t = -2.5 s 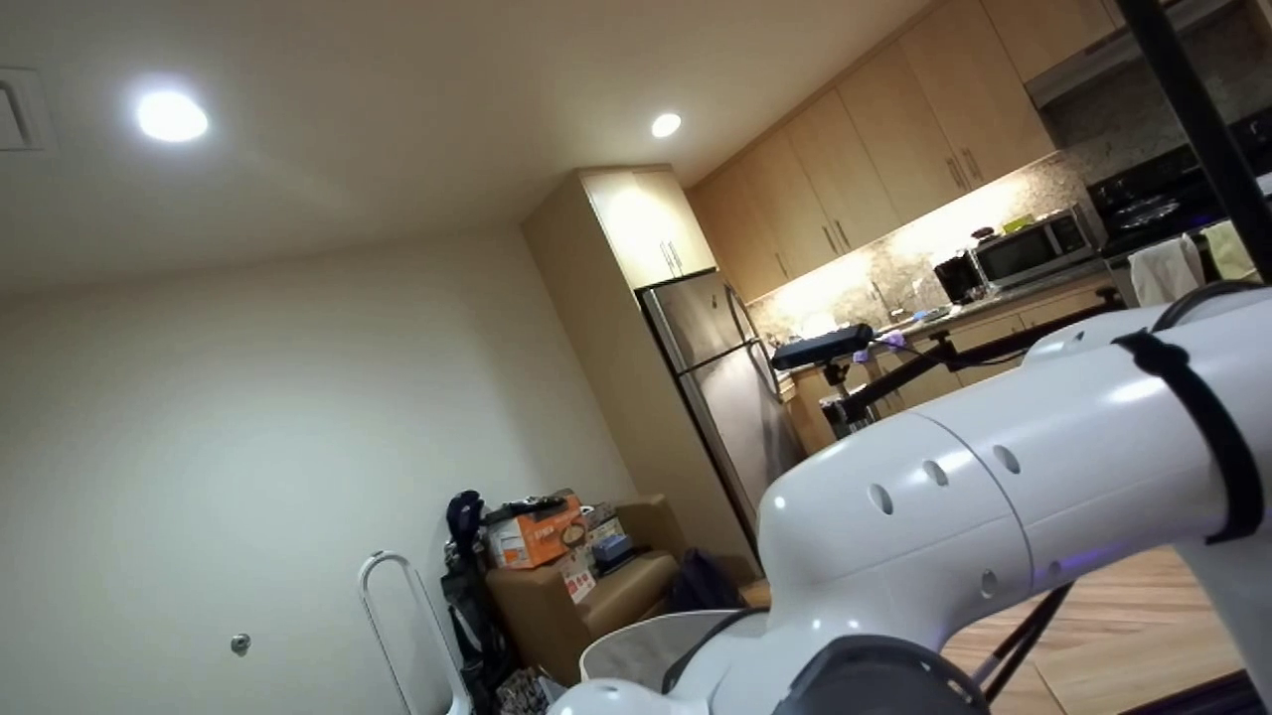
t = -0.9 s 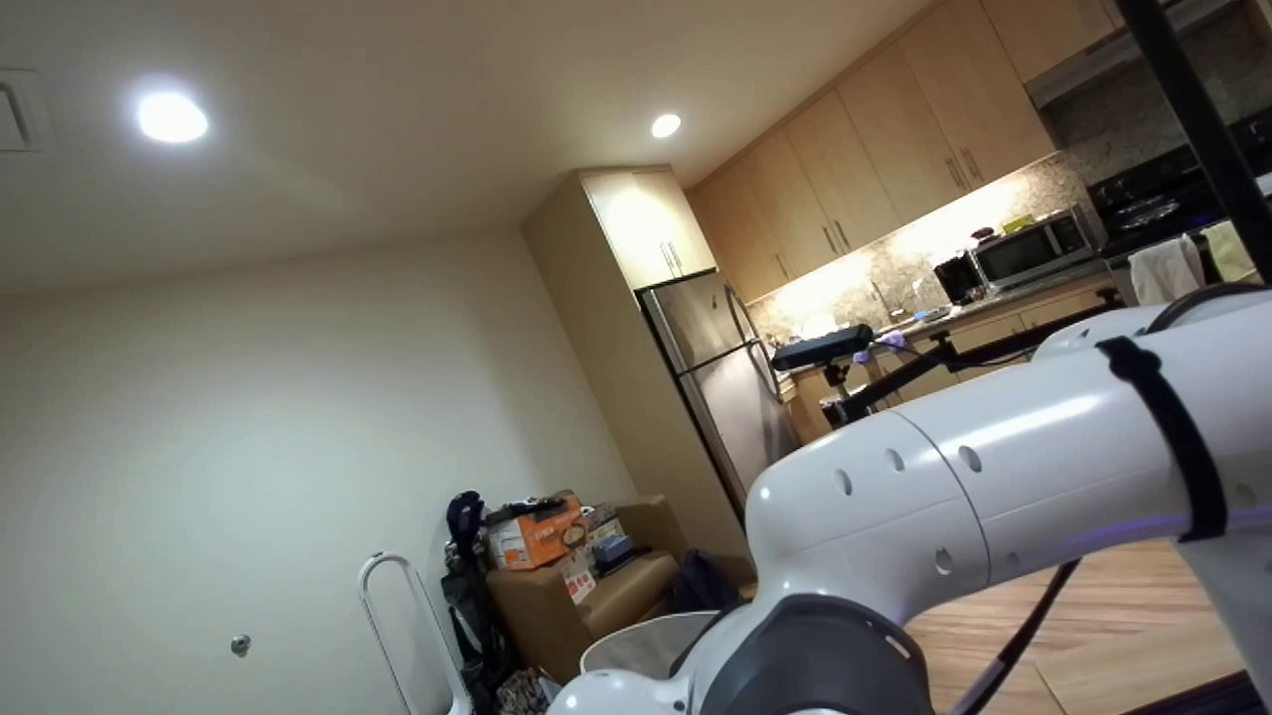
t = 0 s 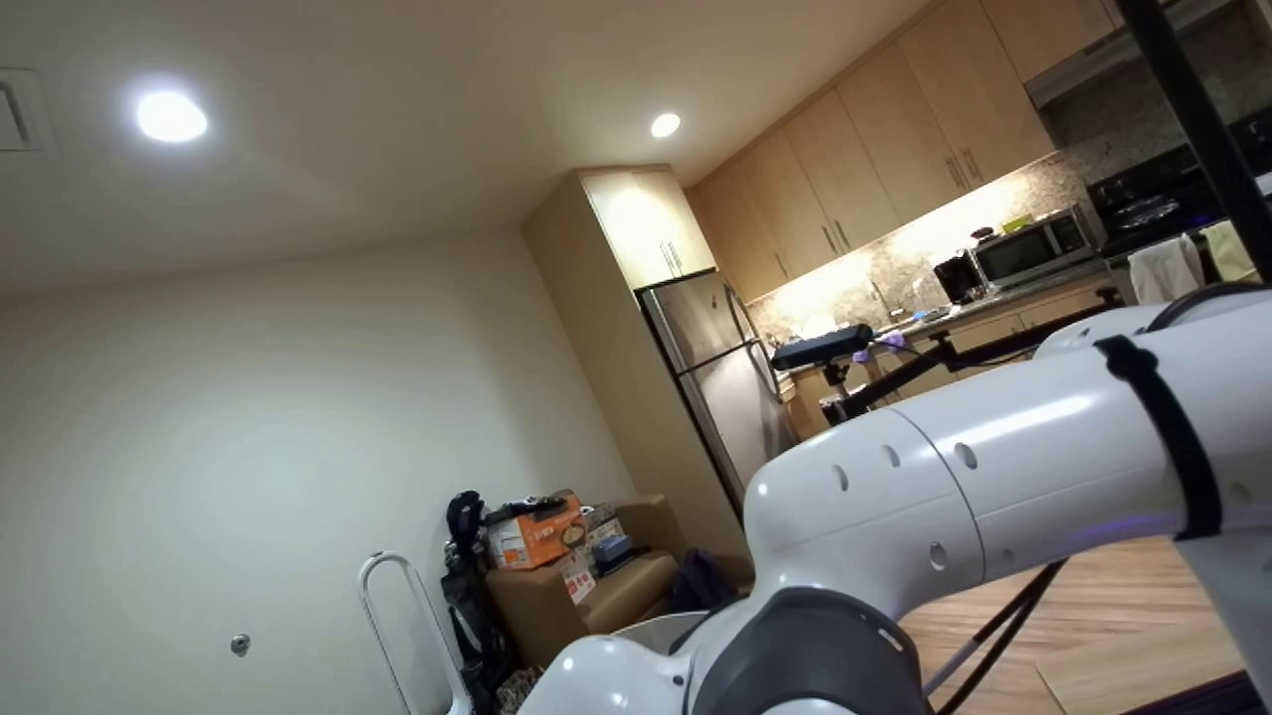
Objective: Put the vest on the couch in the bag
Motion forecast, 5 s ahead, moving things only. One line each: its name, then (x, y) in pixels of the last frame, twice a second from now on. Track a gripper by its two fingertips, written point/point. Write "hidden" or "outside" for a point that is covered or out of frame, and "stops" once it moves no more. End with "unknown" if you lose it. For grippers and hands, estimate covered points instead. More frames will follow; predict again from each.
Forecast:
dark navy vest: hidden hidden hidden hidden hidden hidden hidden (180, 693) (257, 669) (333, 644) (419, 598)
gripper: outside outside outside outside outside outside outside (135, 673)/(136, 677) (107, 677)/(106, 681) (209, 571)/(206, 574) (326, 405)/(323, 407)

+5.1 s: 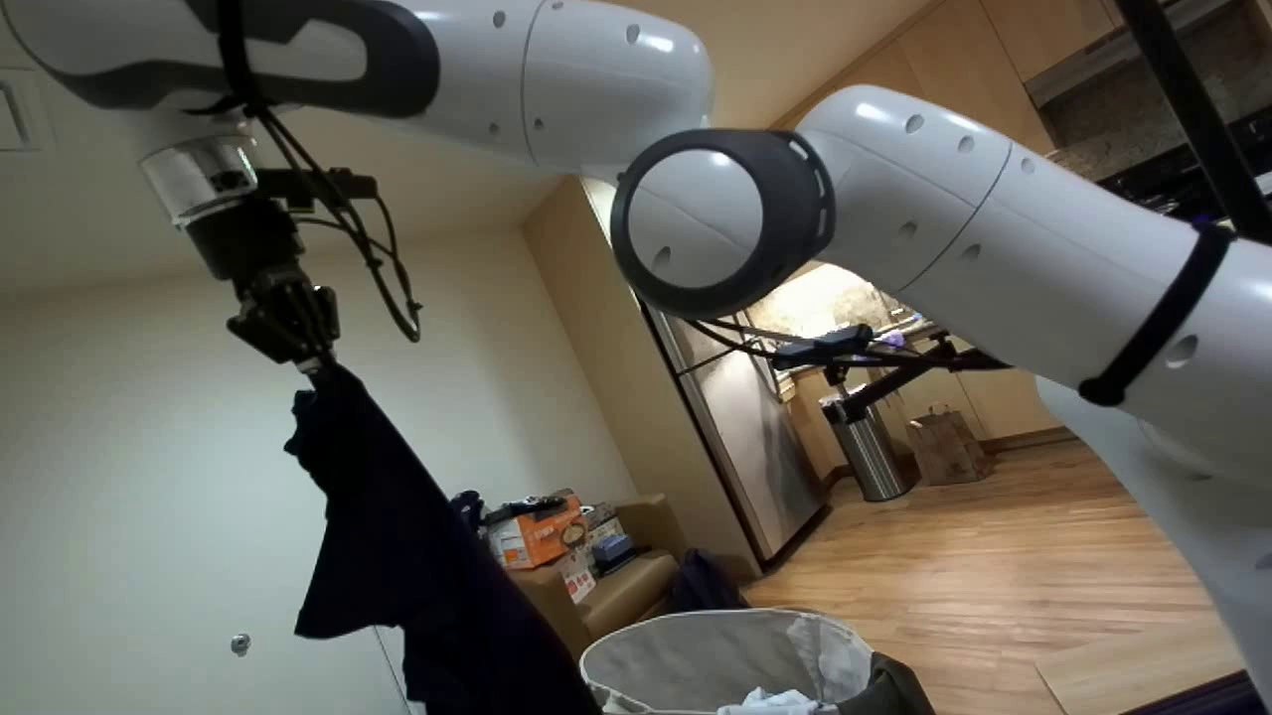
dark navy vest: (433, 584) (479, 562) (517, 526) (636, 471) (613, 487) (662, 463) (659, 496) (645, 518) (681, 514) (707, 552) (731, 586)
gripper: (337, 391)/(334, 393) (357, 365)/(353, 367) (463, 304)/(460, 306) (531, 278)/(528, 280) (534, 284)/(531, 286) (569, 300)/(566, 303) (569, 337)/(567, 340) (583, 356)/(580, 359) (577, 346)/(574, 349) (610, 387)/(607, 390) (652, 437)/(649, 440)

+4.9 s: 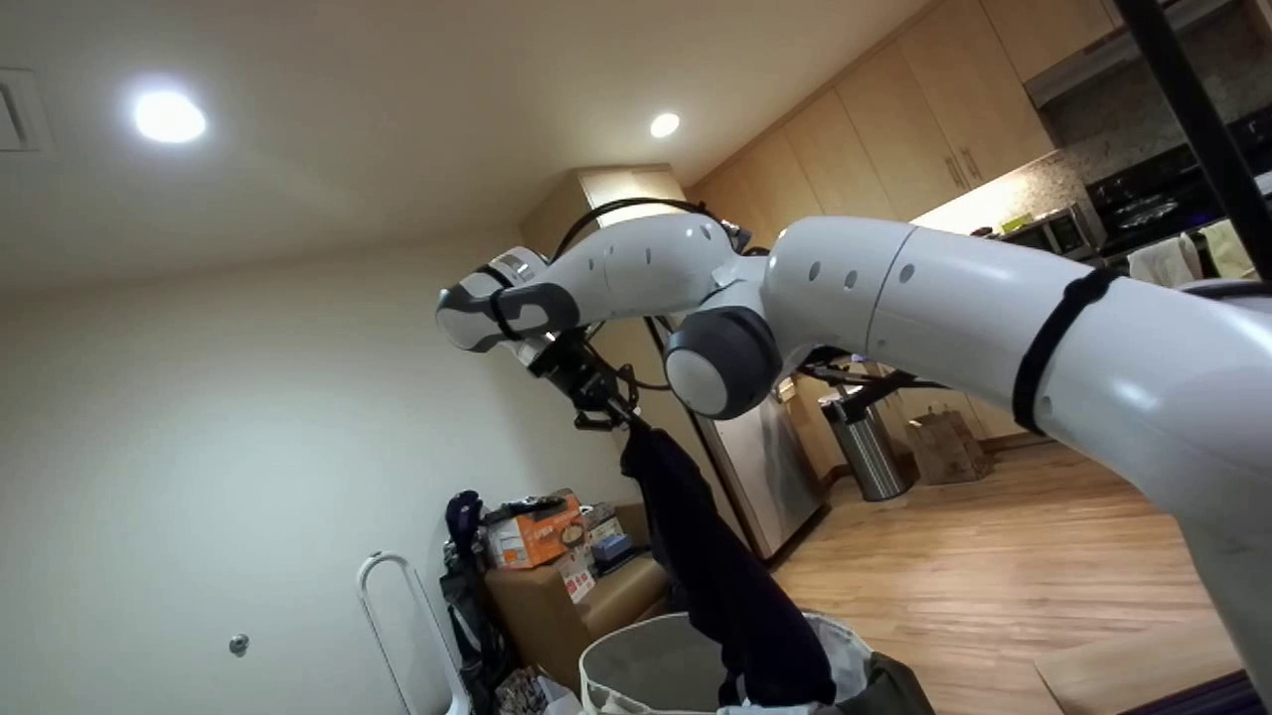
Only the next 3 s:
dark navy vest: (729, 584) (739, 600) (748, 617) (756, 638) (776, 663) (789, 673) (789, 673)
gripper: (650, 431)/(647, 434) (655, 454)/(653, 457) (664, 494)/(661, 497) (681, 531)/(679, 535) (668, 531)/(649, 554) (624, 478)/(586, 519) (583, 488)/(540, 525)

